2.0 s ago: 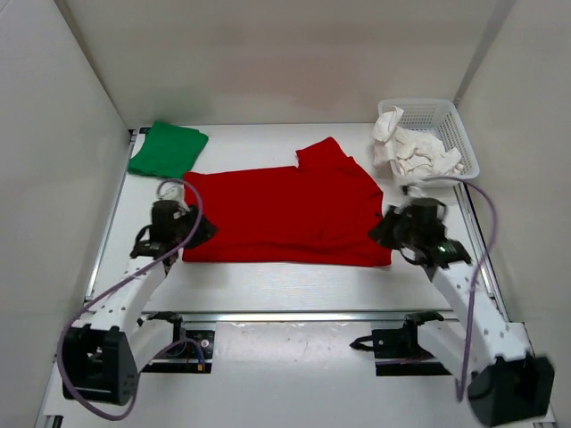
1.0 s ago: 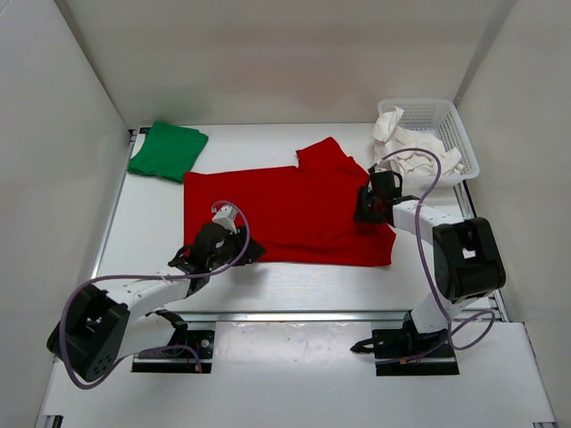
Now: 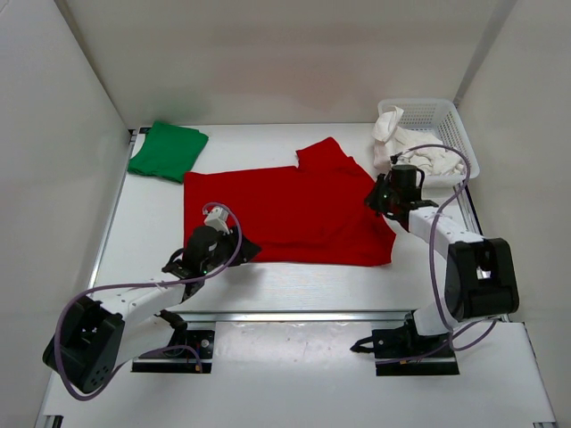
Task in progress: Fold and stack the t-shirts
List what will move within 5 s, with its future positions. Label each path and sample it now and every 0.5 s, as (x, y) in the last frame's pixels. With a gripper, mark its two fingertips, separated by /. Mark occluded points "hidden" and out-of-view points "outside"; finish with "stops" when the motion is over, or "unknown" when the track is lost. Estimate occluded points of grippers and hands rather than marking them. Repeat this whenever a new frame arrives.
red t-shirt: (293, 211) (293, 211) (293, 211) (293, 211) (293, 211) (293, 211) (293, 211) (293, 211) (292, 214) (292, 221) (293, 232)
robot's left gripper: (252, 248)/(260, 247) (249, 246)/(256, 245) (248, 247)/(255, 245) (246, 247)/(254, 245) (247, 248)/(254, 246) (248, 248)/(254, 247) (248, 248)/(254, 247) (235, 243)/(242, 241) (218, 249)/(223, 245) (210, 260)/(213, 255) (213, 228)/(218, 224)
robot's right gripper: (365, 200)/(368, 200) (362, 202)/(368, 204) (321, 211)/(330, 209) (319, 221)/(326, 217) (317, 224)/(325, 219) (322, 225)/(324, 224) (330, 213)/(334, 213) (325, 215)/(332, 214) (326, 239)/(329, 239) (335, 261)/(337, 261) (341, 243)/(343, 243)

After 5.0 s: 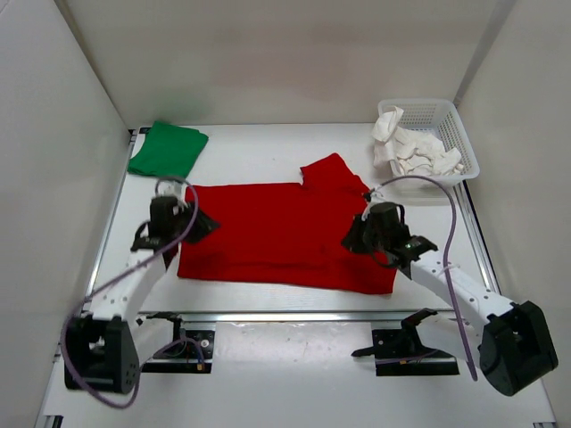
red t-shirt: (293, 232) (293, 232) (293, 232) (293, 232) (293, 232) (293, 231) (293, 231) (289, 234) (291, 242) (293, 248) (294, 251)
robot's left gripper: (213, 227)/(218, 224) (183, 185)/(188, 181) (184, 189)/(190, 185) (187, 188)/(187, 188) (190, 190)/(190, 190) (189, 189)/(189, 189) (189, 188)/(189, 188) (184, 191)/(184, 191) (180, 198)/(180, 198) (174, 213)/(174, 213) (170, 237)/(177, 231)
robot's right gripper: (340, 243)/(343, 243) (319, 245)/(321, 245) (316, 247)/(318, 246) (327, 200)/(332, 200) (331, 150)/(338, 151) (332, 156)/(341, 156) (335, 155)/(338, 155) (354, 152)/(356, 152) (373, 208)/(375, 209) (382, 226)/(384, 227) (382, 252)/(385, 253)

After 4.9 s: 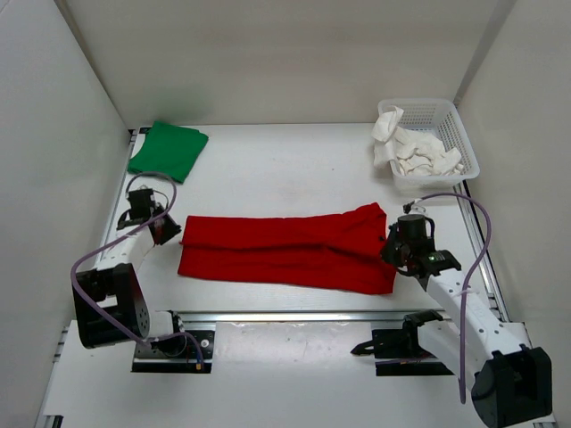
robot's left gripper: (172, 234)/(177, 230) (198, 222)/(206, 218) (225, 234)/(232, 231) (232, 244)/(239, 241) (232, 244)/(238, 241) (231, 240)/(238, 237) (231, 239)/(238, 236) (229, 236)/(236, 233) (230, 230)/(237, 226) (221, 222)/(226, 217) (218, 221)/(222, 215)
robot's right gripper: (382, 252)/(384, 252) (374, 242)/(376, 242) (334, 238)/(345, 237) (336, 235)/(339, 235) (332, 247)/(334, 247) (330, 266)/(340, 266) (351, 239)/(354, 240) (343, 272)/(346, 272) (370, 225)/(376, 228) (373, 204)/(378, 208) (373, 206)/(380, 211)

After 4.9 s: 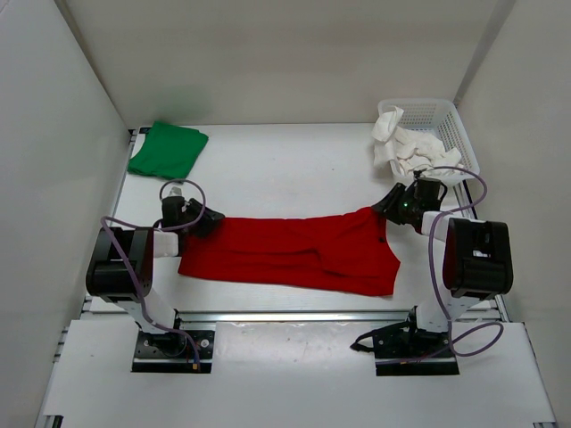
red t-shirt: (294, 251) (294, 251) (293, 249) (291, 244) (285, 219) (278, 194) (279, 193) (280, 194) (296, 201) (313, 208) (322, 208)
robot's left gripper: (218, 221)/(222, 215) (211, 220)/(214, 214) (204, 220)/(208, 214) (231, 227)/(238, 223) (234, 247)/(241, 244) (228, 250)/(237, 247) (221, 247)/(230, 244) (220, 249)/(229, 246) (243, 271)/(254, 271) (280, 284)/(289, 286) (282, 289)/(282, 289)
robot's right gripper: (373, 206)/(380, 211) (380, 211)/(381, 212) (384, 206)/(391, 213) (344, 231)/(346, 231) (316, 180)/(318, 180) (297, 146)/(307, 146) (277, 247)/(290, 246) (264, 239)/(266, 239) (340, 253)/(356, 257) (348, 284)/(357, 287) (338, 299)/(341, 299)

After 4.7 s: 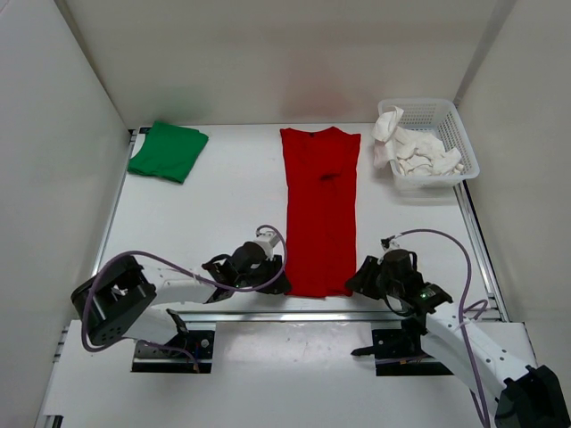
red t-shirt: (320, 210) (322, 206) (324, 202) (327, 198) (329, 195) (328, 197) (314, 215) (311, 218) (311, 219) (312, 223) (313, 231)
robot's left gripper: (284, 285)/(291, 286) (269, 298)/(269, 298) (284, 221)/(284, 221) (291, 198)/(291, 198) (279, 198)/(287, 196) (298, 237)/(304, 236) (283, 259)/(289, 258) (278, 263)/(284, 262) (262, 250)/(271, 248) (259, 267)/(271, 265) (278, 270)/(280, 270)
robot's right gripper: (346, 286)/(353, 288) (331, 316)/(334, 316) (356, 240)/(358, 240) (359, 204)/(361, 205) (359, 190)/(370, 195) (332, 227)/(334, 227) (308, 237)/(310, 237) (318, 205)/(320, 205) (323, 239)/(325, 238) (332, 265)/(344, 265) (341, 273)/(348, 274)

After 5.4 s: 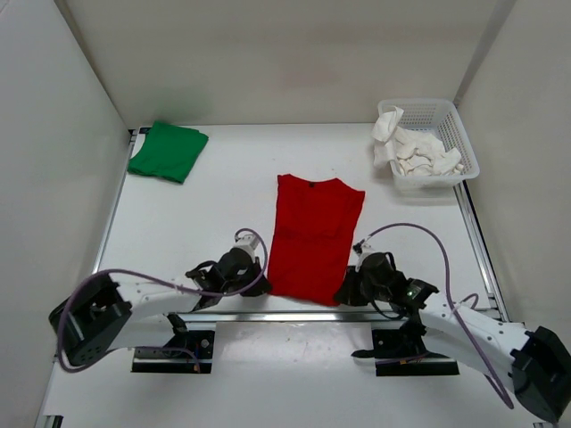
red t-shirt: (314, 238) (318, 222) (321, 212) (321, 210) (309, 217) (302, 230) (290, 227) (286, 226) (287, 212) (291, 171) (272, 128)
robot's left gripper: (271, 287)/(271, 287) (281, 216)/(281, 216) (291, 182)/(291, 182) (280, 183)/(291, 180) (283, 232)/(291, 230) (277, 220)/(285, 217) (258, 213)/(266, 207) (229, 211)/(243, 203) (241, 236)/(257, 229) (288, 191)/(288, 191) (214, 122)/(214, 122)
robot's right gripper: (333, 298)/(336, 298) (351, 236)/(353, 236) (355, 198)/(357, 199) (352, 192)/(355, 193) (335, 241)/(337, 242) (329, 218)/(331, 218) (330, 208)/(331, 209) (322, 200)/(326, 201) (324, 237)/(337, 238) (332, 236)/(345, 238) (335, 242)/(346, 244)

